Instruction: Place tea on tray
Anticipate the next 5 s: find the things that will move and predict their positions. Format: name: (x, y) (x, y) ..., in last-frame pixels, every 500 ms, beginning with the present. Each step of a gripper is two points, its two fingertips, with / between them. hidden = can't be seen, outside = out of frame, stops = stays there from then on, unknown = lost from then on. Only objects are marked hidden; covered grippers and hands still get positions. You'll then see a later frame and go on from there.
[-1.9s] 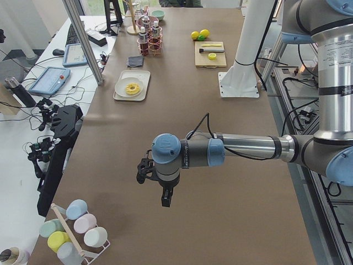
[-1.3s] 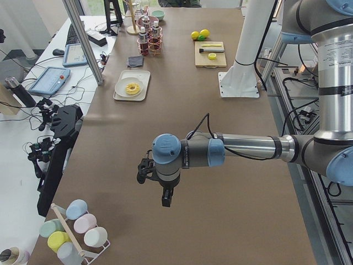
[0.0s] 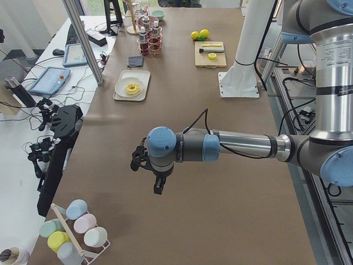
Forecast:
tea bottle with white cap: (156, 35) (156, 35) (156, 35) (156, 35) (156, 35) (156, 35) (156, 35) (156, 35) (156, 31) (157, 24) (157, 18)
robot's left gripper: (160, 188)/(166, 167) (148, 170)/(157, 151) (142, 158)/(152, 141) (142, 157)/(152, 140) stops
robot's right gripper: (183, 7)/(182, 2) (176, 6)/(174, 1) (165, 15)/(165, 10) (157, 24)/(156, 19) (156, 26)/(156, 21) (156, 27)/(156, 23) (156, 28)/(156, 24) (156, 27)/(156, 25) (155, 22)/(155, 21) (154, 9)/(154, 8) (156, 4)/(157, 2)

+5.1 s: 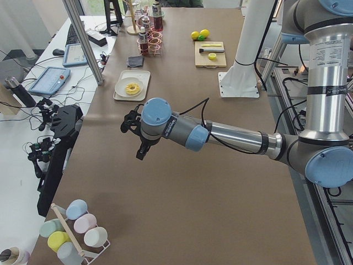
tea bottle with white cap: (157, 17) (165, 36) (172, 56) (179, 75) stops
robot's left gripper: (142, 155)/(152, 138) (142, 154)/(152, 137) (143, 153)/(152, 136) (143, 152)/(152, 135) (143, 152)/(153, 135) (143, 152)/(153, 135) (146, 131)/(154, 115) (154, 101)/(158, 87) (166, 80)/(167, 68) (180, 69)/(180, 59) (180, 69)/(180, 60)
robot's right gripper: (157, 7)/(158, 6) (169, 37)/(170, 34) (178, 57)/(179, 54) (180, 64)/(181, 61) (180, 65)/(181, 62) (178, 64)/(181, 57) (172, 51)/(175, 44) (170, 40)/(170, 34) (172, 26)/(171, 21) (177, 15)/(175, 10) (178, 13)/(175, 8)

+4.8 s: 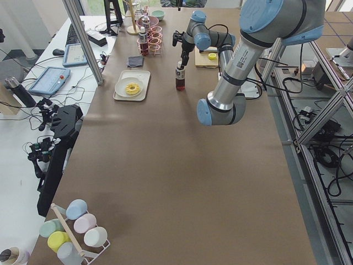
tea bottle with white cap: (180, 77) (180, 77) (180, 77) (180, 77) (180, 77) (180, 77) (180, 76) (180, 71) (166, 67) (151, 63) (137, 59)
robot's left gripper: (181, 68)/(182, 59) (179, 70)/(179, 61) (181, 69)/(181, 62) (182, 68)/(182, 63) (180, 68)/(181, 64) (178, 68)/(178, 64) (178, 68)/(178, 64) (177, 61)/(177, 58) (163, 50)/(163, 47) (144, 46)/(144, 44) (133, 49)/(133, 47)
robot's right gripper: (178, 13)/(175, 9) (178, 12)/(175, 8) (178, 12)/(175, 8) (177, 12)/(175, 7) (177, 11)/(175, 7) (177, 11)/(175, 7) (177, 11)/(175, 7) (177, 11)/(175, 7) (178, 8)/(177, 4) (179, 7)/(179, 2) (180, 7)/(180, 3)

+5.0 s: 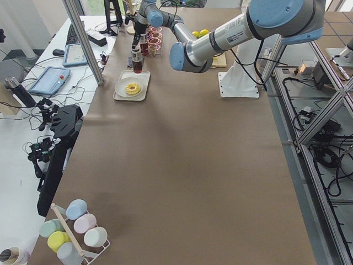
robot's left gripper: (133, 49)/(134, 47) (131, 54)/(132, 51) (132, 53)/(132, 50) (130, 50)/(132, 42) (136, 61)/(139, 53) (141, 89)/(147, 81) (151, 133)/(155, 121) (160, 177)/(165, 160) (172, 202)/(178, 183) (175, 211)/(180, 191) (177, 213)/(182, 193)

